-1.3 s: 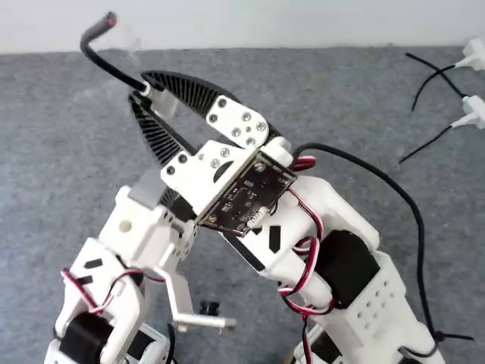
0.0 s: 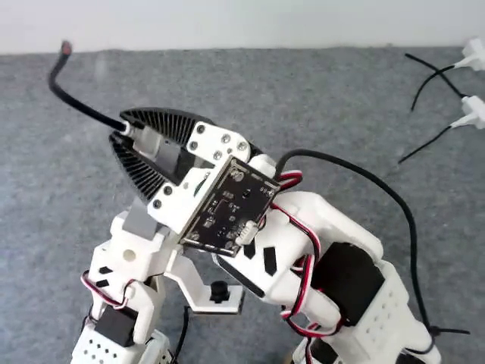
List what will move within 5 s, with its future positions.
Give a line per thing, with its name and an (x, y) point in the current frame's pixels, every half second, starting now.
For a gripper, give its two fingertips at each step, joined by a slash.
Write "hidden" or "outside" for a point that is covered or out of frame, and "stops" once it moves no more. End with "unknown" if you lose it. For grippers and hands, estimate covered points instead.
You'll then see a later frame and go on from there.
white plug with black cord: (141, 138) (146, 139) (152, 139) (157, 140) (159, 143) (166, 152) (168, 157) (186, 144) (196, 172) (200, 207) (202, 220)
left gripper: (154, 149)/(180, 140) (155, 149)/(181, 139) (156, 148)/(182, 138) (157, 148)/(183, 136) (159, 154)/(187, 142) (161, 155)/(190, 140) (158, 155)/(182, 136) (104, 137)/(134, 142) (48, 174)/(87, 172) (5, 218)/(49, 202) (0, 236)/(39, 210)
right gripper: (111, 136)/(120, 115) (120, 137)/(130, 116) (129, 139)/(139, 117) (138, 140)/(149, 118) (144, 148)/(154, 126) (161, 167)/(171, 145) (168, 177)/(180, 153) (186, 161)/(198, 141) (192, 183)/(203, 167) (195, 212)/(205, 202) (190, 228)/(203, 222)

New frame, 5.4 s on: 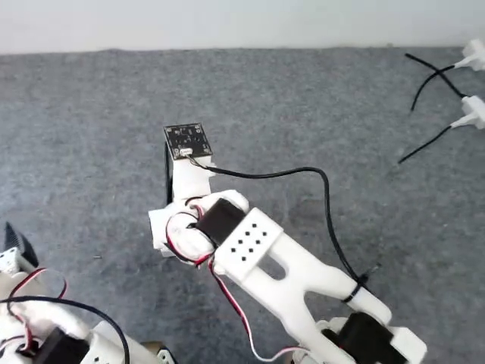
left gripper: (0, 254)/(8, 222) (0, 259)/(4, 226) (0, 264)/(1, 229) stops

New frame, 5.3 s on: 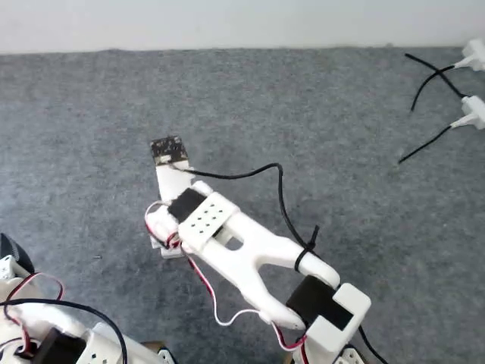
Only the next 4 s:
white plug with black cord: hidden (165, 222) (173, 215) (183, 199) stops
white socket with black cord: (171, 234) (167, 235) (168, 238) (177, 218) stops
left gripper: (0, 265)/(1, 233) (0, 265)/(1, 233) (0, 267)/(10, 238) (0, 262)/(15, 234) (77, 201)/(141, 193) (109, 224)/(169, 231) (127, 236)/(185, 250) (125, 238)/(182, 252) (125, 241)/(182, 258)
right gripper: (164, 234)/(177, 231) (160, 231)/(175, 227) (165, 231)/(185, 219) (163, 208)/(199, 191) (214, 138)/(269, 127) (277, 187)/(349, 180) (309, 216)/(382, 216) (312, 244)/(381, 244) (311, 259)/(380, 258)

